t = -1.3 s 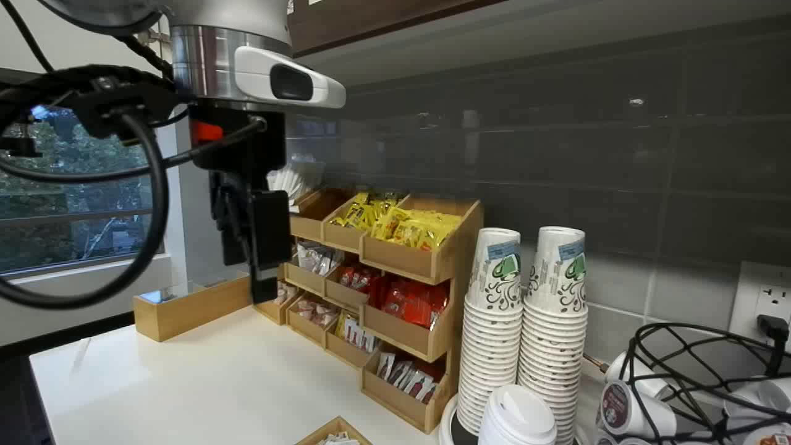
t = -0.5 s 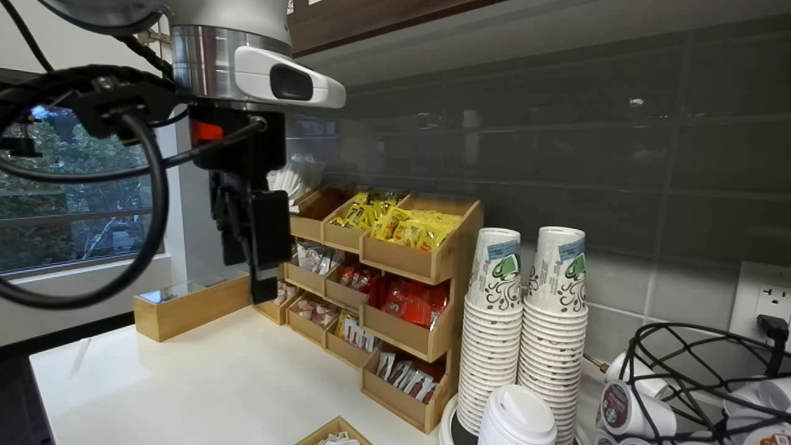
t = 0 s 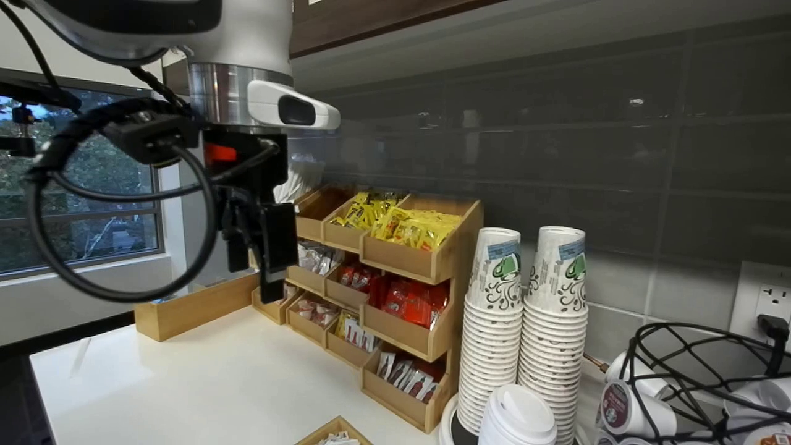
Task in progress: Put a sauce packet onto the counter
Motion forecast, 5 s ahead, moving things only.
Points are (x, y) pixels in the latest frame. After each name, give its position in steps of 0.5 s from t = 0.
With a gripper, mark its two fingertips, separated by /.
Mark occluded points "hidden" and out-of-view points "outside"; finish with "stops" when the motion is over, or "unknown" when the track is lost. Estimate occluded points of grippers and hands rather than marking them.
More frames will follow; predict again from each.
gripper: (273, 302)/(240, 274) (305, 295)/(267, 281) (316, 304)/(280, 290) (318, 301)/(283, 287) (315, 317)/(287, 300) (329, 337)/(302, 320) (338, 336)/(311, 323) (344, 336)/(317, 325) (349, 336)/(325, 329) (342, 335)/(333, 333) (343, 329)/(340, 329)

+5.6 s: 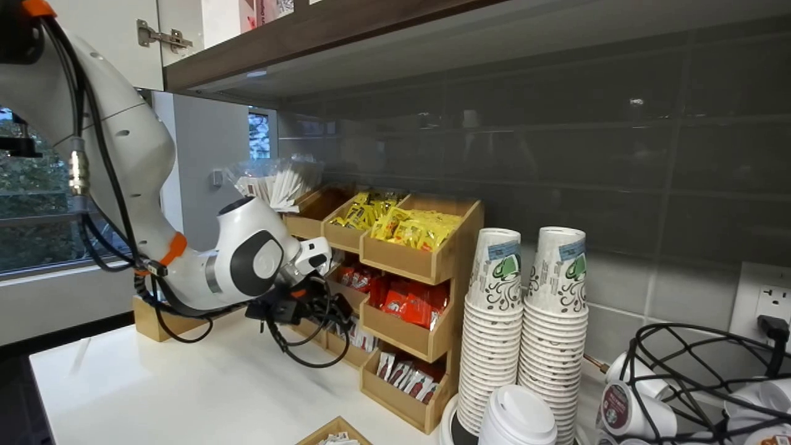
white and red sauce packet: (360, 337) (360, 337) (360, 337) (360, 339) (361, 340) (358, 338) (345, 330) (323, 329) (282, 332) (249, 339) (252, 370)
gripper: (348, 327)/(327, 324) (351, 326)/(323, 324) (357, 337)/(329, 335) (363, 332)/(338, 329) (356, 338)/(346, 336) (351, 335)/(351, 335) (344, 321)/(344, 321) (325, 320)/(325, 319) (287, 317)/(286, 317) (256, 328)/(255, 327) (266, 349)/(250, 334)

